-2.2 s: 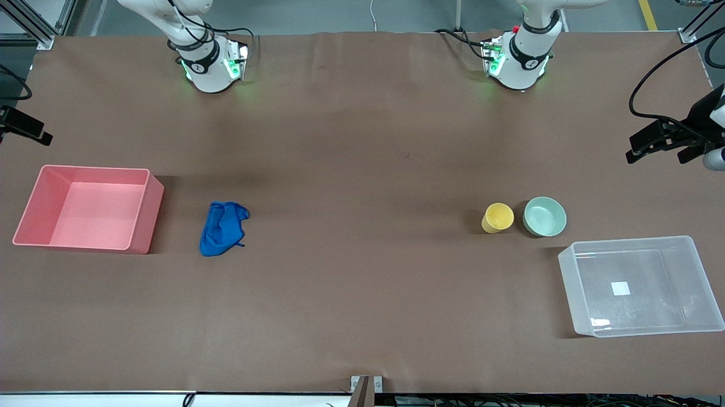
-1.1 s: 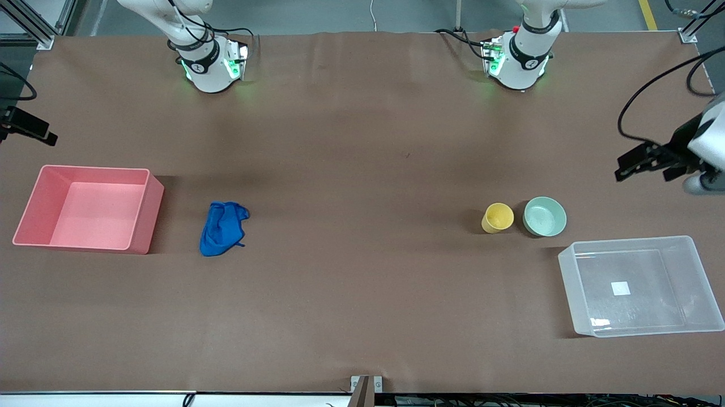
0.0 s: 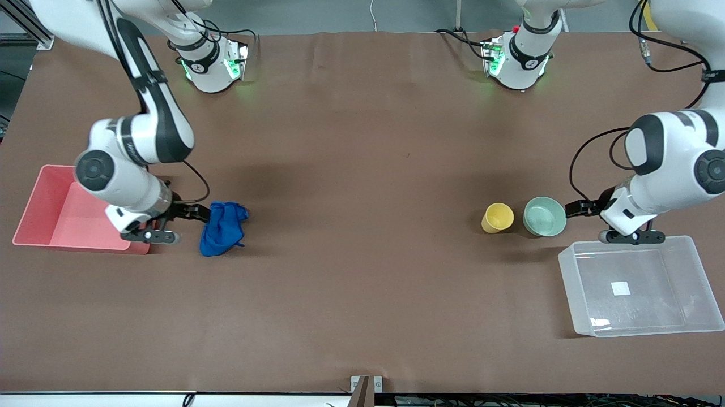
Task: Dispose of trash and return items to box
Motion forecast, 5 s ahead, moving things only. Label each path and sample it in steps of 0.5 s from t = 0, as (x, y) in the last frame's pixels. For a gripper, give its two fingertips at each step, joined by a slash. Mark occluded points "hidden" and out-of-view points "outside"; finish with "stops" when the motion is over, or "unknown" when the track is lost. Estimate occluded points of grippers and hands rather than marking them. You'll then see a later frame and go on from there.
blue cloth: (223, 228) (223, 229) (222, 229) (166, 215) (108, 199) (83, 194) (105, 204) (111, 207) stops
mint green bowl: (545, 216) (545, 216) (545, 216) (543, 217) (541, 218) (539, 221) (558, 229) (590, 250) (615, 274) (620, 283) (618, 286)
robot's left gripper: (566, 216)/(597, 216) (558, 221)/(587, 221) (548, 223)/(576, 223) (543, 222)/(567, 222) (549, 223)/(553, 223) (550, 224)/(552, 224) (568, 230)/(569, 230) (606, 256)/(607, 256) (639, 285)/(640, 285) (639, 288)/(641, 289) (630, 289)/(640, 290)
robot's right gripper: (169, 221)/(201, 222) (197, 228)/(226, 228) (208, 229)/(221, 229) (188, 217)/(192, 217) (86, 184)/(90, 185) (67, 195)/(71, 194) (75, 204)/(95, 202) (22, 201)/(64, 202) outside/(31, 177) outside/(14, 150) outside/(12, 143)

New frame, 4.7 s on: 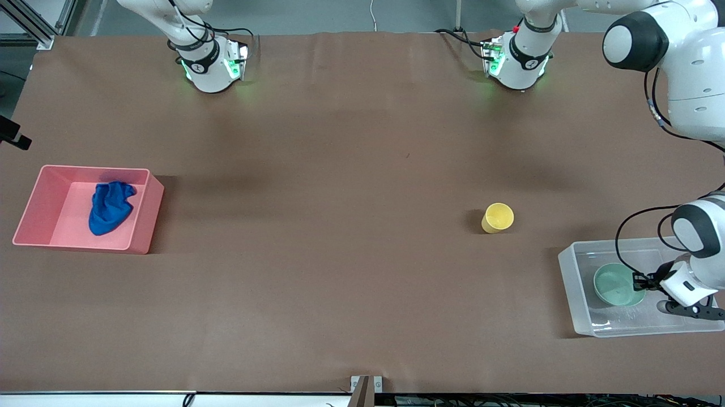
yellow cup: (497, 218) (497, 218) (497, 218) (497, 218) (497, 218) (497, 218) (496, 216) (504, 225) (573, 251) (615, 268) (620, 273)
robot's left gripper: (634, 288)/(637, 288) (635, 292)/(655, 295) (636, 272)/(675, 279) (548, 225)/(582, 230) (511, 214)/(541, 217) (494, 218)/(516, 221) (502, 221)/(503, 221) (510, 231)/(511, 231) (575, 255)/(576, 255) (649, 278)/(651, 279) (649, 280)/(651, 281)

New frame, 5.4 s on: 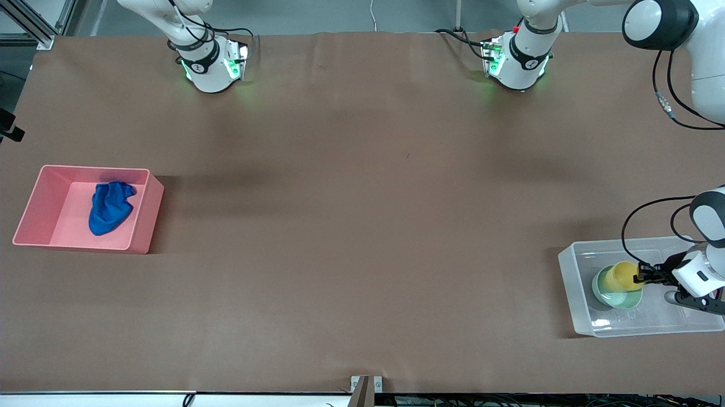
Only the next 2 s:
robot's left gripper: (635, 280)/(639, 281) (649, 286)/(681, 292) (664, 264)/(711, 273) (654, 189)/(708, 198) (645, 141)/(700, 147)

